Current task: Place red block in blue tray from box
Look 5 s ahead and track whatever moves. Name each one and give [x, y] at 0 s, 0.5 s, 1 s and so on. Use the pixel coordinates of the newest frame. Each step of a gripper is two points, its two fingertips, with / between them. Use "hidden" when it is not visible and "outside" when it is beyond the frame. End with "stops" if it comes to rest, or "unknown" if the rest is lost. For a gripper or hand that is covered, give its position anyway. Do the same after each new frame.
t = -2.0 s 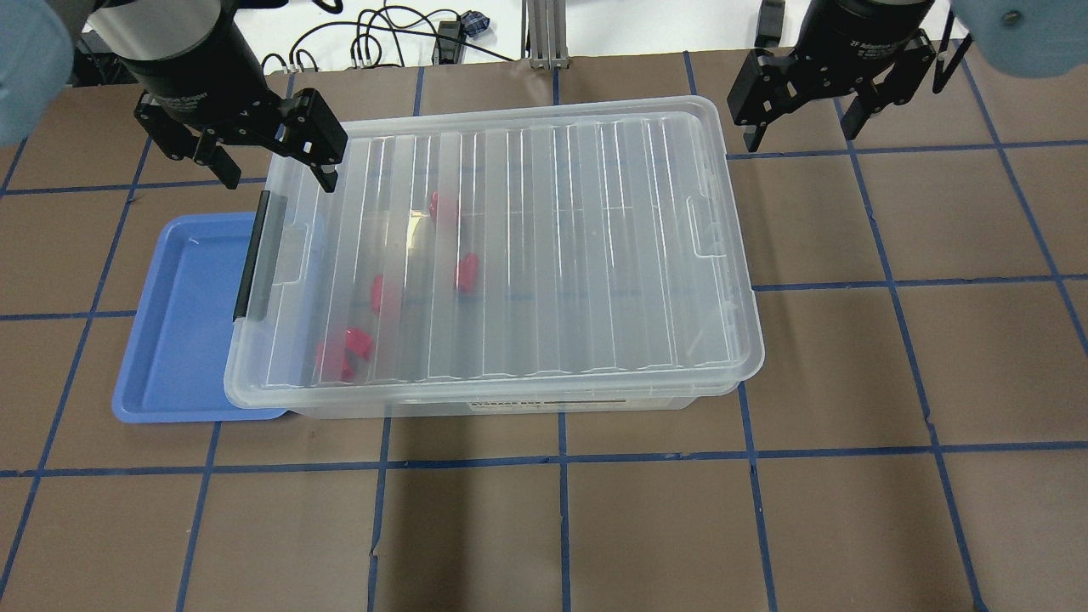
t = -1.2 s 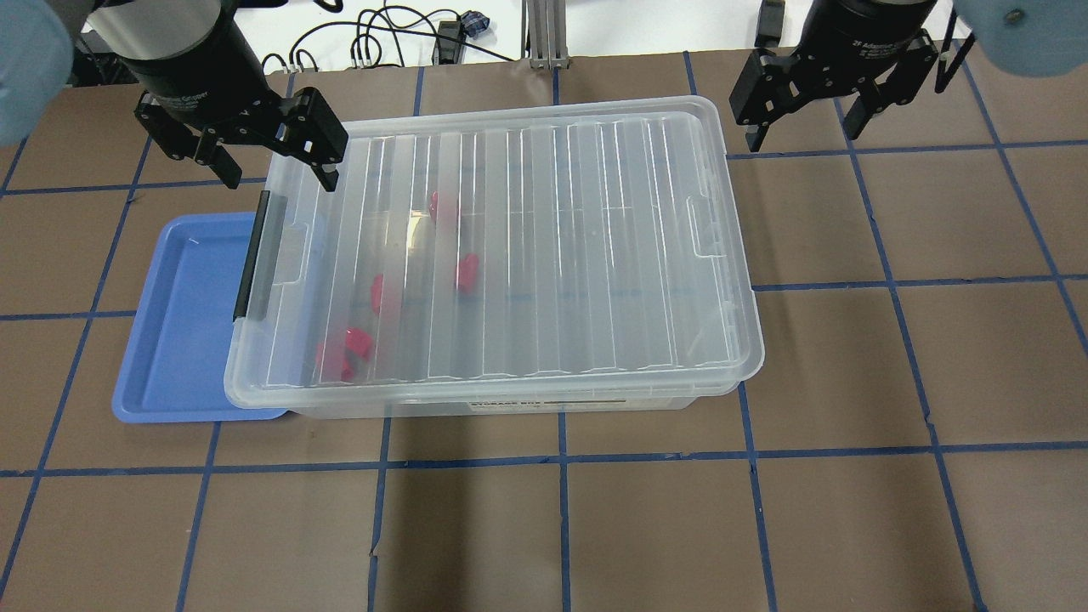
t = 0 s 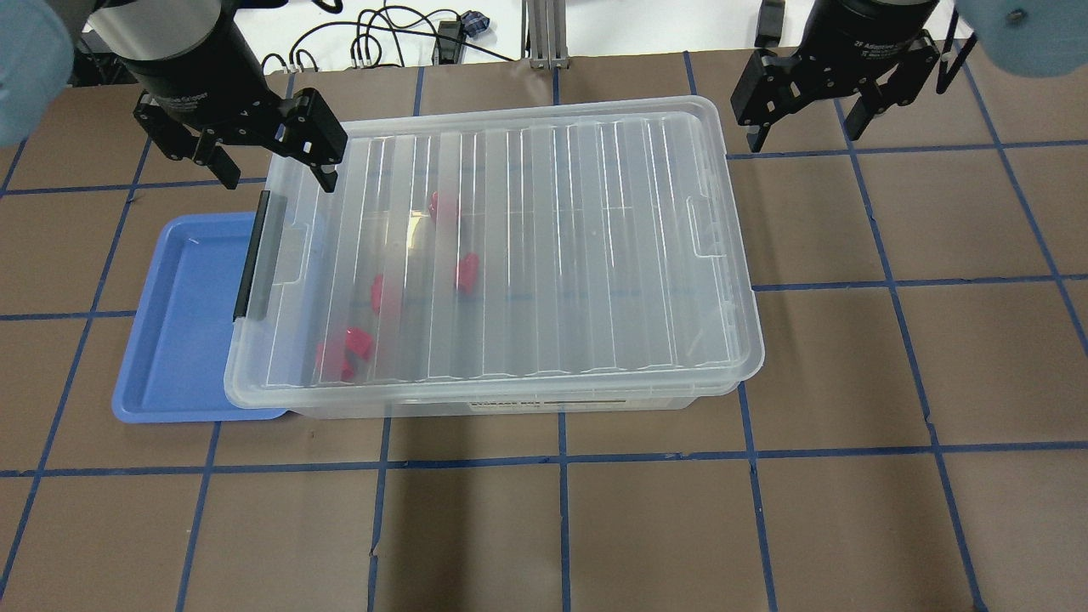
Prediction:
clear plastic box lid: [495, 250] [495, 250] [495, 250] [495, 250] [495, 250] [495, 250] [495, 250] [495, 250] [504, 249] [559, 245] [606, 241]
robot's right gripper: [756, 141]/[846, 130] [756, 140]/[845, 129] [755, 141]/[845, 130] [756, 141]/[845, 130] [755, 141]/[845, 130] [756, 140]/[845, 129] [746, 167]/[828, 155] [724, 200]/[796, 190] [724, 198]/[794, 186] [779, 197]/[852, 180] [826, 191]/[901, 175]

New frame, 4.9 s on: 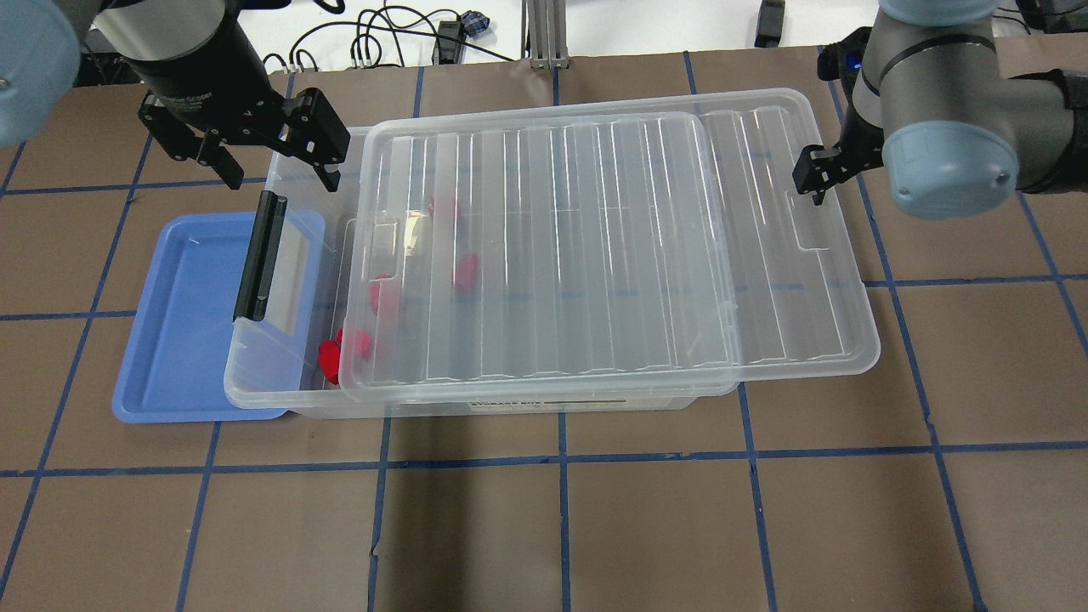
clear plastic box lid: [600, 241] [637, 239] [661, 237] [675, 236] stops
robot's left gripper: [243, 182]/[332, 183] [244, 183]/[333, 184] [249, 170]/[336, 170] [283, 165]/[363, 159] [310, 211]/[381, 201] [328, 236]/[394, 223] [335, 250]/[399, 237] [336, 256]/[400, 242] [336, 259]/[400, 246] [335, 265]/[398, 252] [341, 276]/[402, 262]
robot's right gripper: [820, 192]/[895, 175] [868, 190]/[945, 173] [900, 188]/[979, 171] [886, 156]/[967, 137] [811, 122]/[896, 111] [807, 132]/[897, 125] [803, 131]/[894, 123] [802, 134]/[893, 126] [799, 145]/[890, 136] [795, 151]/[886, 143] [795, 152]/[885, 144]

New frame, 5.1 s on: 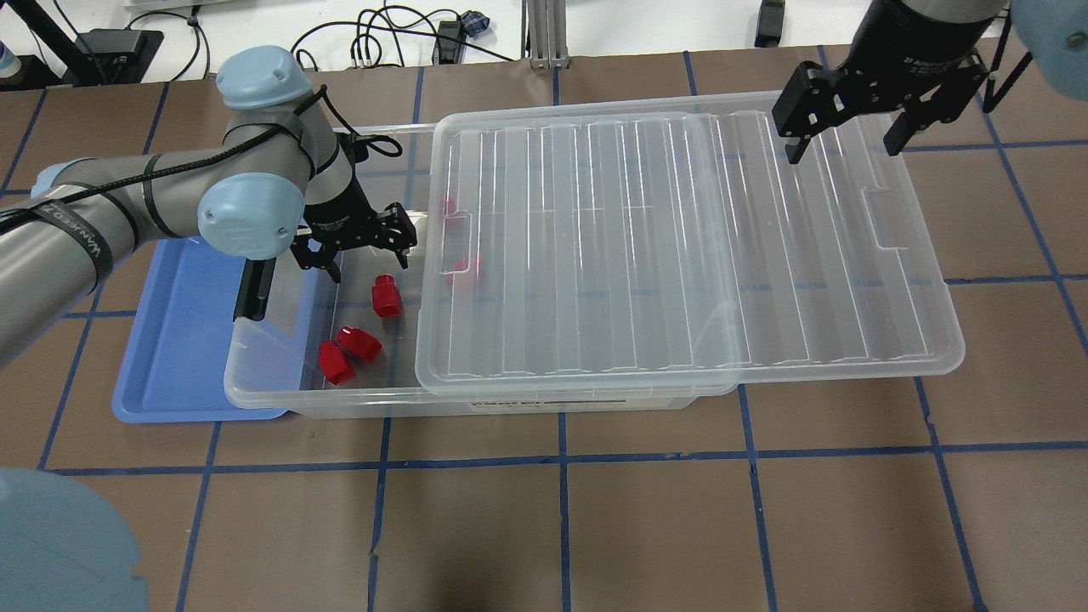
red block: [386, 296] [383, 297] [380, 297] [372, 281] [348, 219] [240, 186] [189, 231] [198, 274] [209, 289] stops
robot's left gripper: [341, 279]/[402, 265] [346, 300]/[405, 288] [362, 315]/[403, 306] [369, 299]/[390, 295] [348, 235]/[371, 231] [246, 193]/[272, 191] [148, 258]/[168, 258] [187, 297]/[205, 297] [166, 278]/[212, 281] [164, 236]/[222, 235] [225, 203]/[306, 202]
robot's right gripper: [794, 152]/[885, 144] [794, 153]/[884, 145] [794, 153]/[884, 145] [793, 153]/[883, 146] [793, 155]/[883, 147] [794, 155]/[884, 147] [793, 155]/[883, 148] [792, 156]/[882, 148] [851, 151]/[942, 143] [966, 180]/[1050, 166] [958, 229]/[1035, 215]

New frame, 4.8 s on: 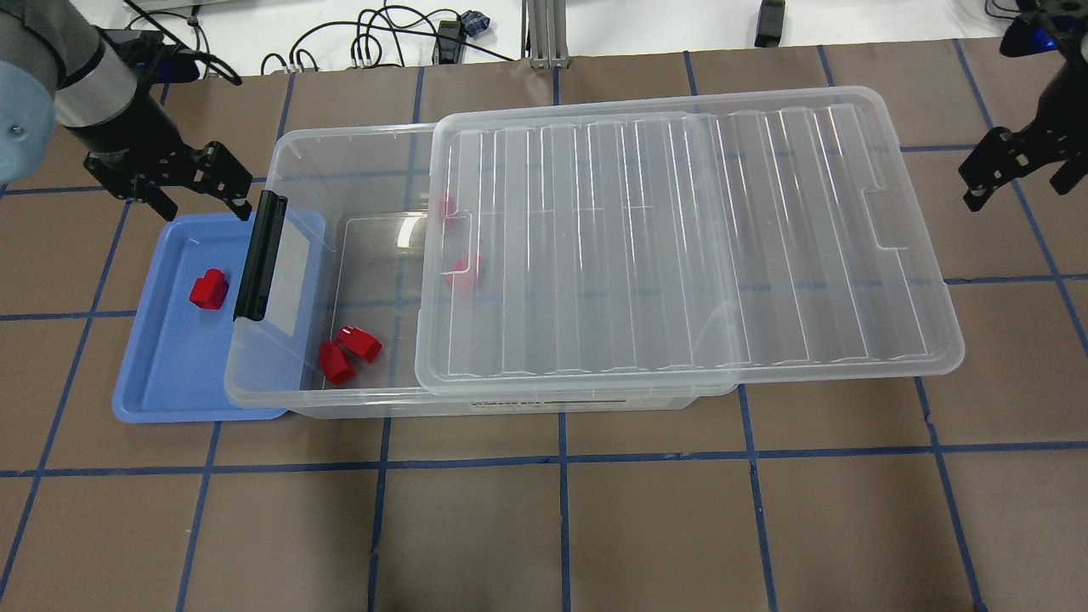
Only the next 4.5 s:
clear plastic box lid: [675, 236] [669, 236] [650, 237] [589, 242] [534, 247] [525, 248] stops
robot's left gripper: [194, 209]/[264, 208] [250, 207]/[337, 206] [229, 203]/[317, 197] [227, 198]/[314, 192] [226, 197]/[313, 190] [225, 197]/[313, 190] [225, 198]/[313, 192] stops
robot's right gripper: [971, 208]/[1050, 193] [946, 237]/[1021, 224] [913, 231]/[986, 222] [845, 225]/[919, 218] [781, 223]/[855, 216] [776, 217]/[850, 210] [792, 172]/[875, 163] [765, 151]/[856, 139] stops

